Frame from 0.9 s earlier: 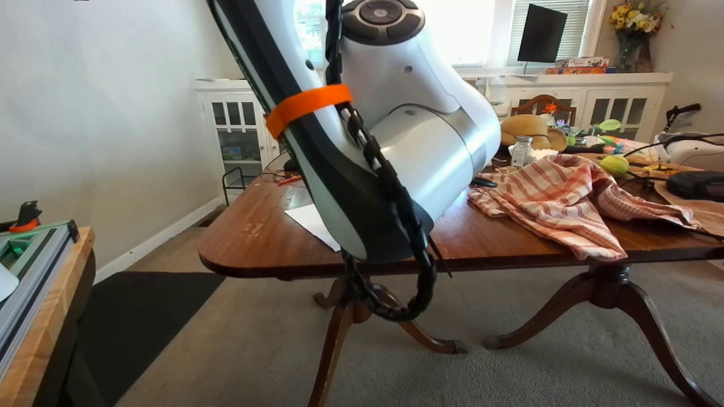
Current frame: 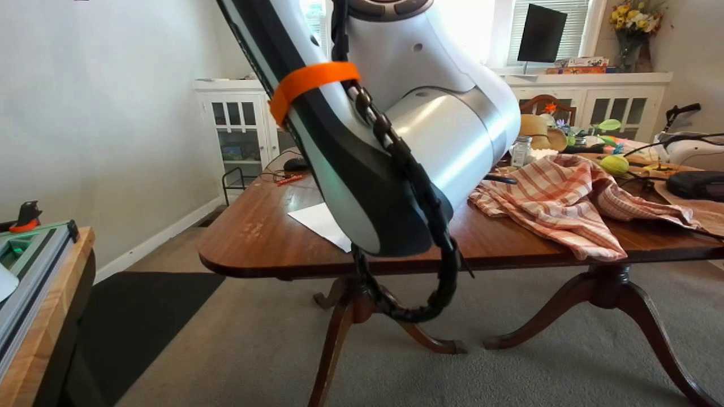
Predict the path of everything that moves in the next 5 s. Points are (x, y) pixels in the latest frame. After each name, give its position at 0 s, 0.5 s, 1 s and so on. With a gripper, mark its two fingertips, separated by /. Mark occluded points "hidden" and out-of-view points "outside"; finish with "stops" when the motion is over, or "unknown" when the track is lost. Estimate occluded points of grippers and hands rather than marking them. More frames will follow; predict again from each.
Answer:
yellow pencil: hidden hidden hidden (381, 197) (394, 205) (411, 216) (425, 216) (415, 219) stops
gripper: (362, 207)/(358, 208) (370, 214)/(366, 215) (377, 213)/(373, 214) (385, 213)/(381, 214) (407, 214)/(404, 216) (422, 184)/(410, 196) (405, 136)/(391, 157) (387, 117)/(392, 130) (372, 115)/(387, 121) (356, 111)/(373, 118) (319, 100)/(336, 108)

